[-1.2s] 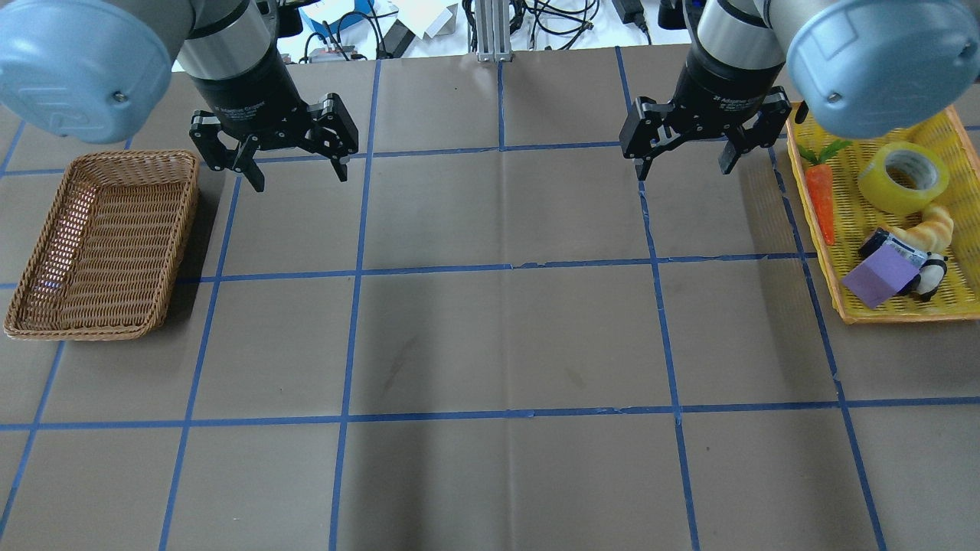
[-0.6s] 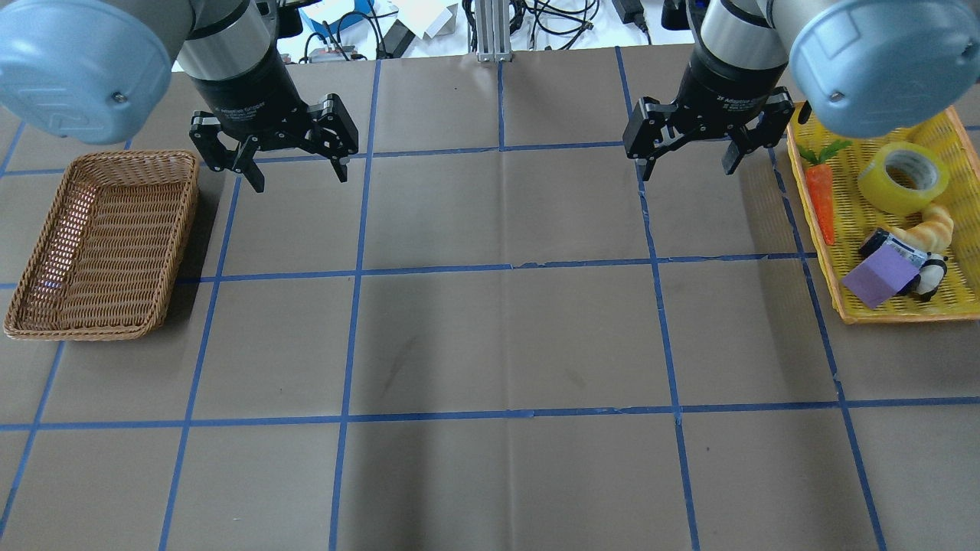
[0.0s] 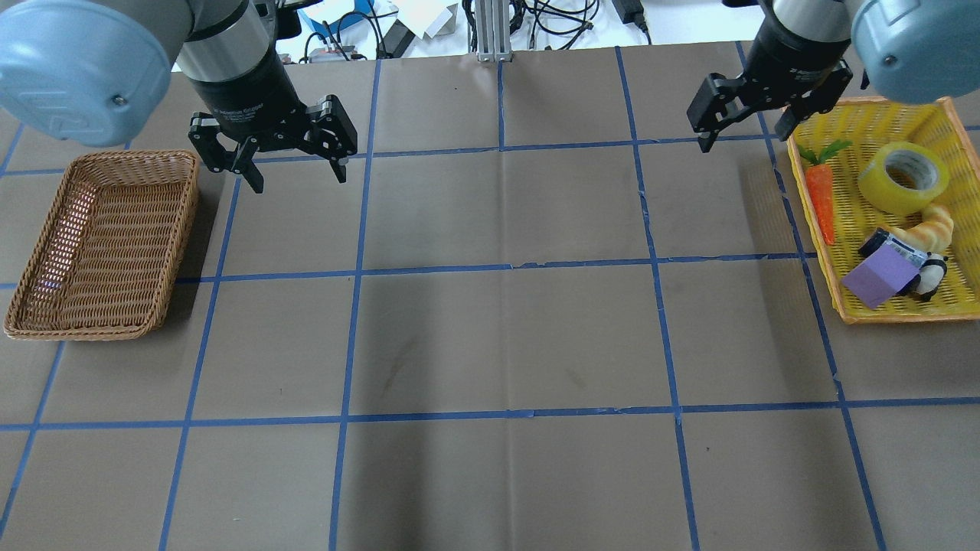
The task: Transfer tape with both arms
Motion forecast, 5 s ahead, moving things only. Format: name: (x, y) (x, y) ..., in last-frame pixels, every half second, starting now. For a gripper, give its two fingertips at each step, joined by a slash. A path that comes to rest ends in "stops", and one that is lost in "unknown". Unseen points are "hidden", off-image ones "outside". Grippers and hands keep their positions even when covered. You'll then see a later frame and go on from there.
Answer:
yellow tape roll: (903, 178) (903, 178) (903, 178) (903, 178) (907, 173) (860, 168) (732, 204) (586, 264) (473, 307) (470, 305) (466, 302)
robot's left gripper: (265, 187)/(341, 178) (266, 190)/(341, 181) (266, 191)/(342, 181) (266, 191)/(341, 182) (266, 190)/(341, 181) (265, 189)/(340, 180) (265, 187)/(341, 178) (265, 187)/(341, 177) (270, 188)/(344, 179) (307, 224)/(377, 215) (391, 300)/(450, 291)
robot's right gripper: (708, 146)/(779, 135) (823, 150)/(878, 132) (874, 179)/(918, 157) (874, 195)/(913, 176) (893, 188)/(906, 182) (847, 164)/(858, 160) (662, 201)/(675, 198) (502, 264)/(515, 265) (471, 255)/(516, 262) (603, 170)/(665, 172) (680, 164)/(753, 157)

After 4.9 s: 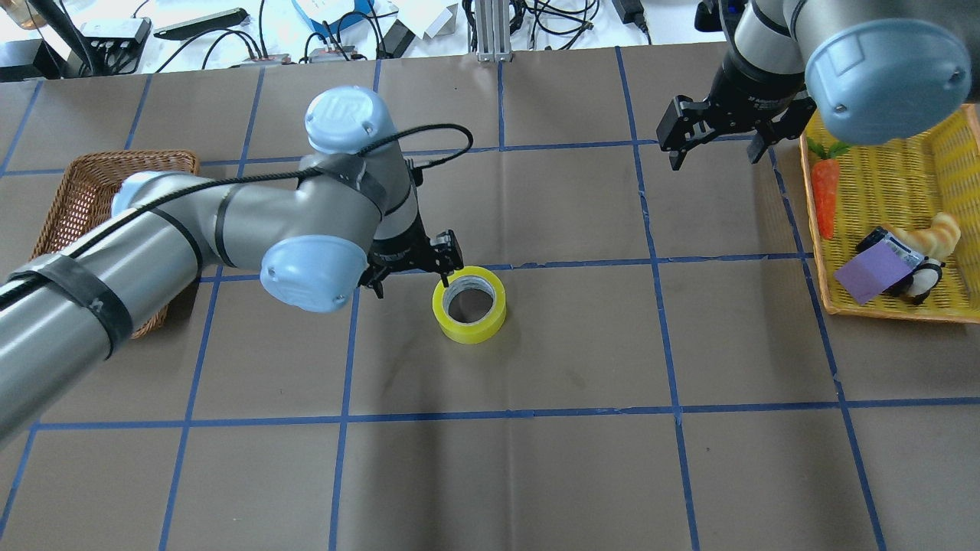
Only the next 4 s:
yellow tape roll: (470, 305) (444, 287) (419, 270) (392, 252) (287, 248) (182, 245) (112, 242) stops
robot's left gripper: (383, 291)/(442, 281) (432, 316)/(476, 308) (449, 311)/(461, 309) (354, 261)/(367, 259) (175, 226)/(190, 225) (81, 225)/(93, 227) (72, 229)/(100, 234) (134, 204)/(177, 208) (237, 201)/(312, 200)
robot's right gripper: (677, 163)/(749, 157) (689, 166)/(765, 157) (687, 183)/(763, 174) (676, 192)/(751, 185) (676, 195)/(751, 188) stops

